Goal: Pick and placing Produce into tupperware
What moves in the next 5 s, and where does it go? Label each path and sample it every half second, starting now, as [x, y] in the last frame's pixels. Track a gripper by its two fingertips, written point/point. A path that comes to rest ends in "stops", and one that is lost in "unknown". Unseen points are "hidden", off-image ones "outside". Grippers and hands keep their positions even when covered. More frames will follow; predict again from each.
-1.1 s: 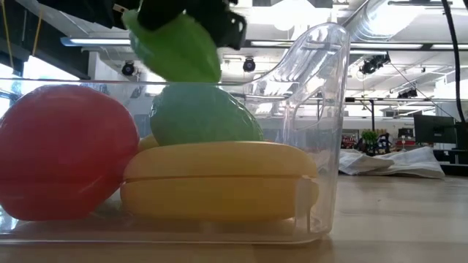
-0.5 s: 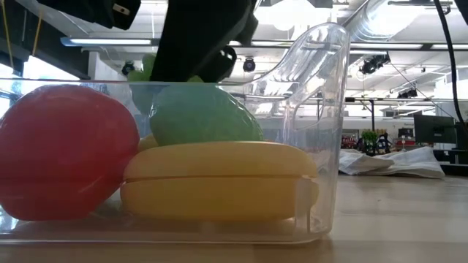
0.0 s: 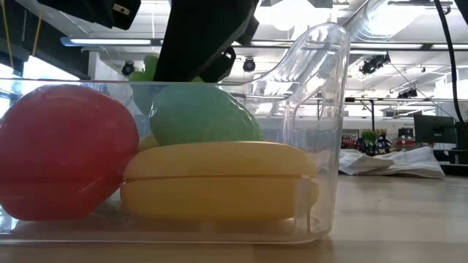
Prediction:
light green toy leafy vegetable: [177, 99] [180, 103] [180, 103] [174, 98] [176, 103] [180, 110] [183, 115] stops
robot's right gripper: [167, 99]/[174, 114] [171, 104]/[179, 116] [169, 103]/[179, 116] [157, 94]/[170, 111] [153, 88]/[170, 111] outside outside outside outside outside outside

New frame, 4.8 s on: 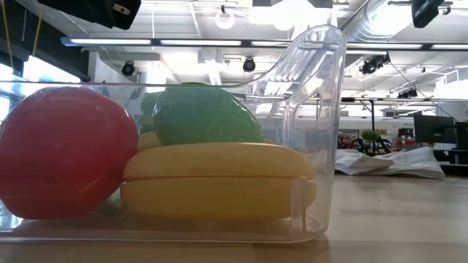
robot's left gripper: [115, 11]/[100, 6] [115, 11]/[100, 6] [115, 11]/[100, 6] outside outside outside outside [86, 21]/[71, 17] [88, 26]/[74, 22] stops
robot's right gripper: outside outside [418, 16]/[418, 16] [407, 34]/[407, 34] [407, 37]/[407, 37] [407, 42]/[407, 42] stops

